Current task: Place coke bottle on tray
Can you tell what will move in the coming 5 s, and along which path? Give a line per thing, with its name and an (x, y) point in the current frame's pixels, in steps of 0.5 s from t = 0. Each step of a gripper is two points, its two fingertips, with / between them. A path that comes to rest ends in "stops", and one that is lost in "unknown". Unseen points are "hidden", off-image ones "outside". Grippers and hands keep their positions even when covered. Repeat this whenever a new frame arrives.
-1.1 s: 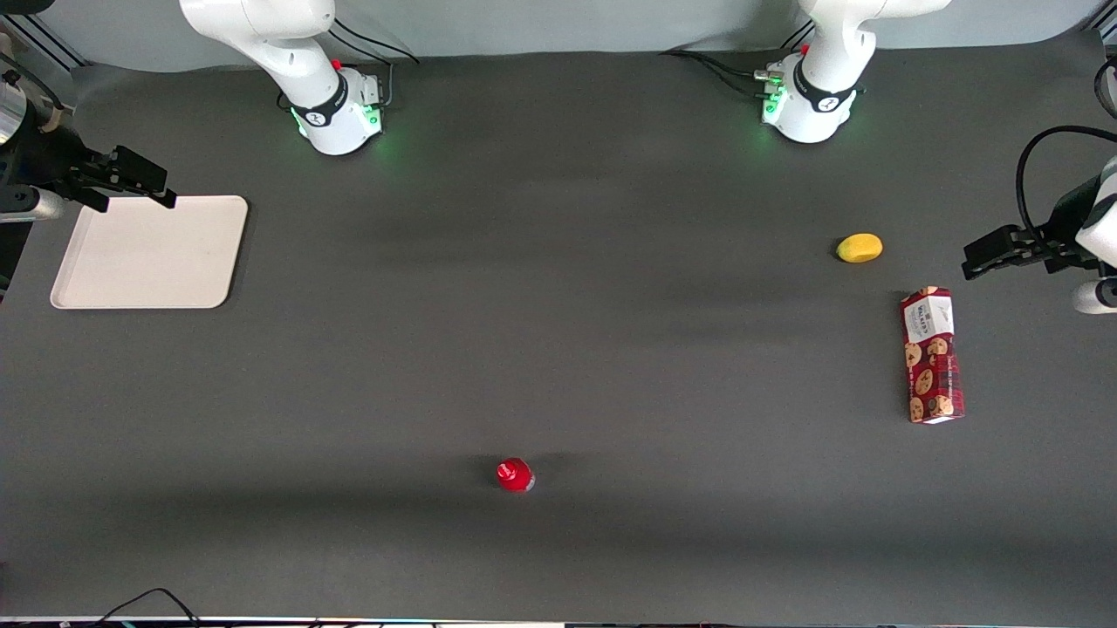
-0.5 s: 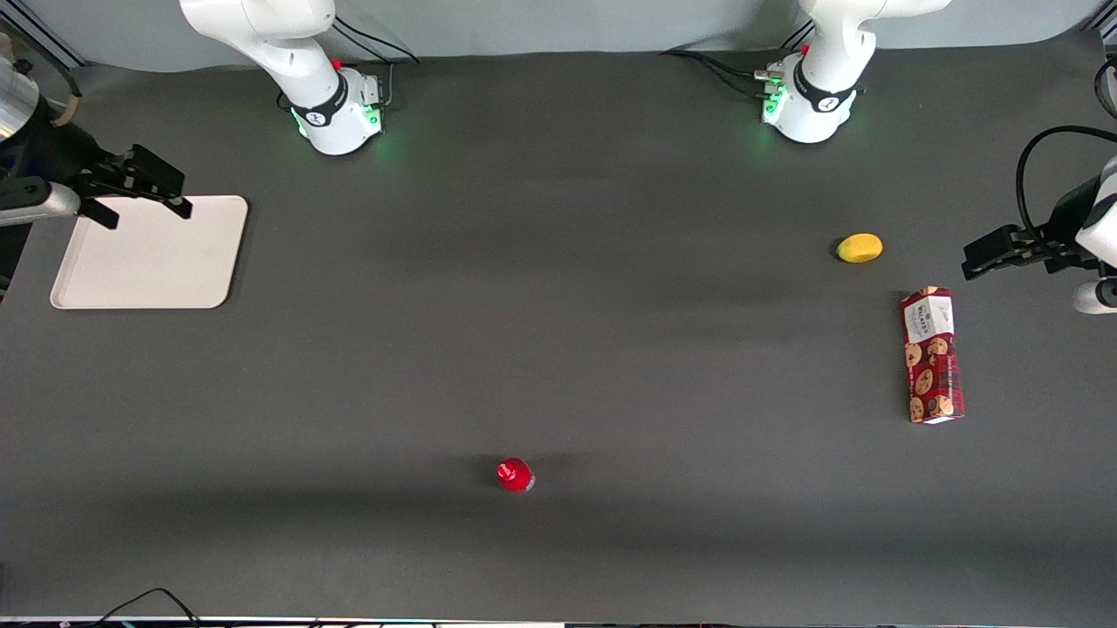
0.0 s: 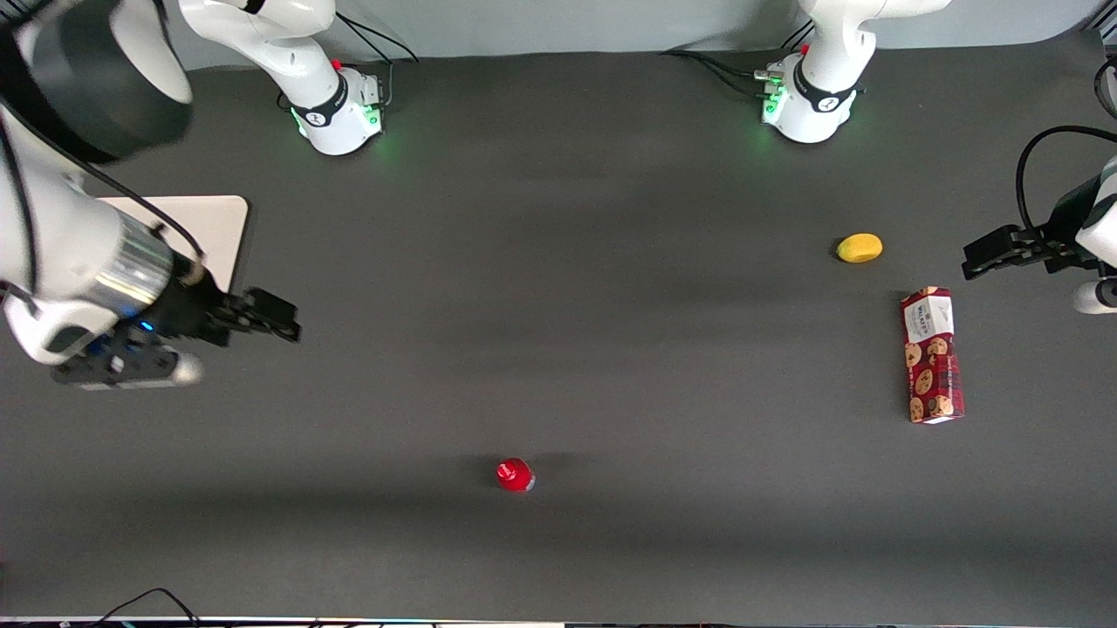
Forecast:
red coke bottle: (515, 475) (515, 475) (515, 475) (515, 475) (515, 475) (515, 475) (512, 472) (394, 400) (229, 310) (66, 250) (13, 246)
left gripper: (298, 326)/(295, 340) (421, 392)/(416, 411) (502, 444)/(495, 466) (529, 459)/(521, 482) (533, 461)/(525, 485) (522, 462)/(515, 481) (505, 459)/(500, 471) (367, 388)/(363, 400) (182, 299)/(178, 312) (40, 241)/(37, 253) outside

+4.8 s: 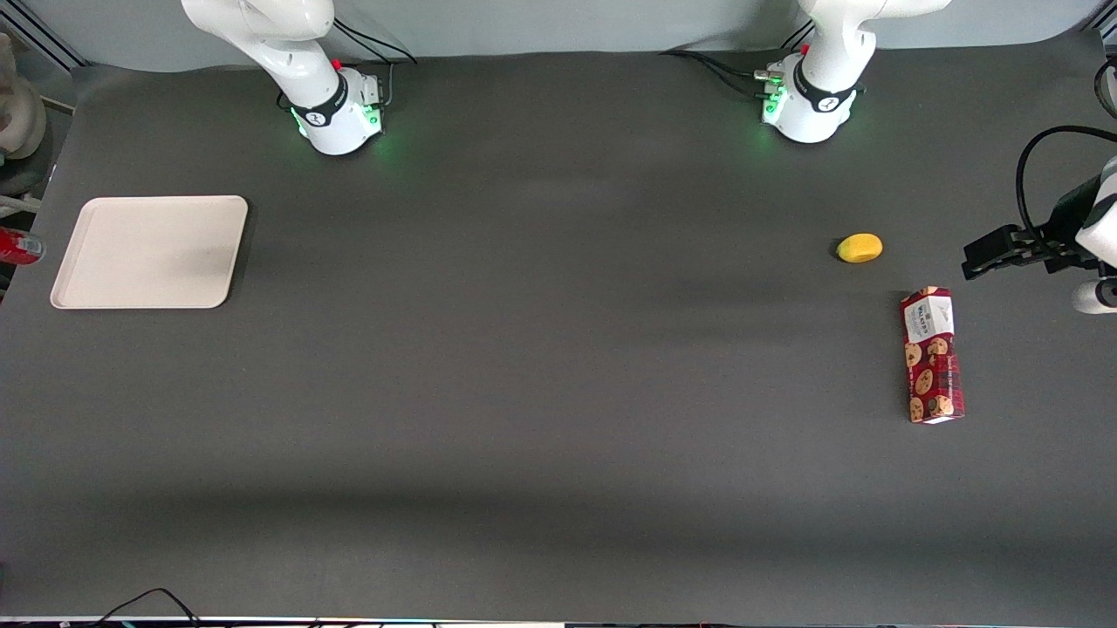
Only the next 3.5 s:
red coke bottle: (3, 244) (32, 250) (63, 254) stops
left gripper: outside (5, 230)/(0, 241) (24, 226)/(17, 238) (36, 222)/(18, 244) (22, 204)/(3, 225) outside (113, 219)/(110, 233) (174, 225)/(171, 239)

